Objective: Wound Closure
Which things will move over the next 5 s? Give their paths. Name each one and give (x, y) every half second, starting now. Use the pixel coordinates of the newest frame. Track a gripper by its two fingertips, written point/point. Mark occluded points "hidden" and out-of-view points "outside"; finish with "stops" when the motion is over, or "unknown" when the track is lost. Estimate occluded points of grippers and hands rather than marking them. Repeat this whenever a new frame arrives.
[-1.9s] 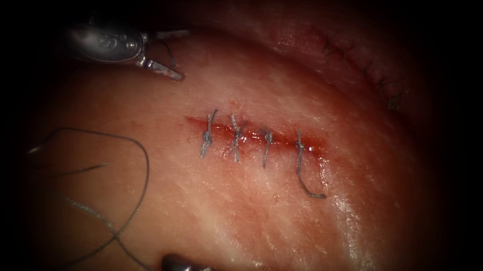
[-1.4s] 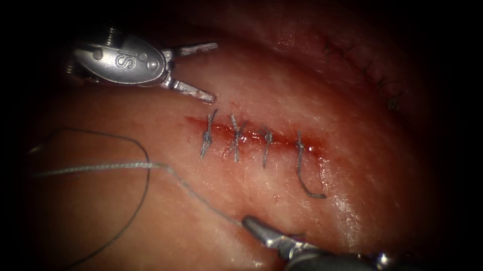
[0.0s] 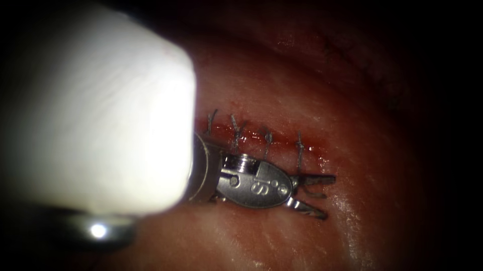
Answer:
short gray suture tail: (310, 192) (305, 160) (297, 124) (295, 114) (301, 115) (305, 117) (309, 119) (307, 115) (304, 111) (240, 85) (189, 61)
left gripper: (335, 179)/(326, 216) (321, 158)/(320, 166) (314, 121)/(314, 130) (314, 111)/(313, 120) (323, 114)/(323, 123) (330, 116)/(329, 125) (334, 117)/(332, 127) (331, 114)/(330, 123) (327, 109)/(325, 118) (260, 81)/(259, 91) (208, 55)/(208, 66)
right gripper: outside (337, 215)/(334, 261) (323, 180)/(313, 223) (313, 132)/(292, 172) (301, 117)/(274, 154) (287, 118)/(259, 149) (275, 117)/(248, 143) (276, 115)/(247, 144) (278, 113)/(248, 146) (327, 126)/(305, 170) (334, 132)/(311, 175)

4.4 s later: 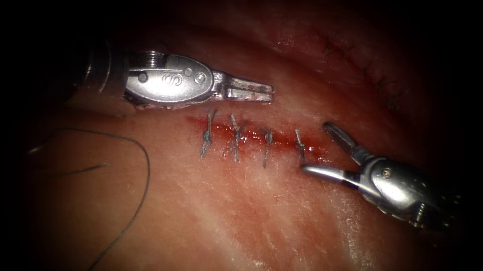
short gray suture tail: (253, 92) (189, 56) (189, 80) (167, 100) (153, 106) (129, 106) (118, 79) (143, 69) (178, 64) (193, 62) (190, 68)
left gripper: (272, 89)/(272, 99) (209, 52)/(208, 60) (202, 65)/(207, 90) (170, 66)/(177, 115) (156, 73)/(160, 122) (120, 74)/(125, 117) (114, 43)/(120, 83) (134, 31)/(143, 72) (161, 23)/(172, 66) (175, 26)/(187, 66) (182, 35)/(184, 71)
right gripper: (325, 124)/(303, 169) (335, 132)/(312, 175) (330, 135)/(306, 177) (328, 135)/(305, 179) (323, 135)/(300, 179) (322, 135)/(299, 180) (285, 118)/(262, 169) (256, 81)/(236, 133) (229, 39)/(212, 90) (225, 37)/(210, 88) (238, 41)/(226, 92)

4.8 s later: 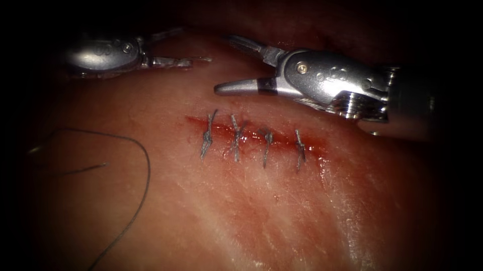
short gray suture tail: (197, 59) (180, 80) (135, 129) (129, 108) (124, 88) (141, 109) stops
suture thread with needle: (113, 177) (113, 177) (113, 177) (113, 177) (113, 177) (115, 187) (103, 207) (111, 188) (114, 181) stops
left gripper: (182, 29)/(192, 64) (183, 44)/(173, 81) (137, 90)/(134, 105) (127, 71)/(123, 84) (116, 52)/(112, 64) (138, 102)/(136, 108) (112, 140)/(111, 146) (120, 60)/(129, 94) (158, 48)/(166, 100) (178, 89)/(177, 146) (169, 118)/(165, 173)
right gripper: (226, 38)/(214, 90) (255, 44)/(243, 96) (257, 47)/(244, 99) (256, 49)/(243, 101) (254, 50)/(242, 102) (254, 51)/(242, 102) (253, 53)/(241, 106) (287, 77)/(276, 133) (305, 99)/(296, 156) (322, 118)/(314, 176) (341, 131)/(332, 187)

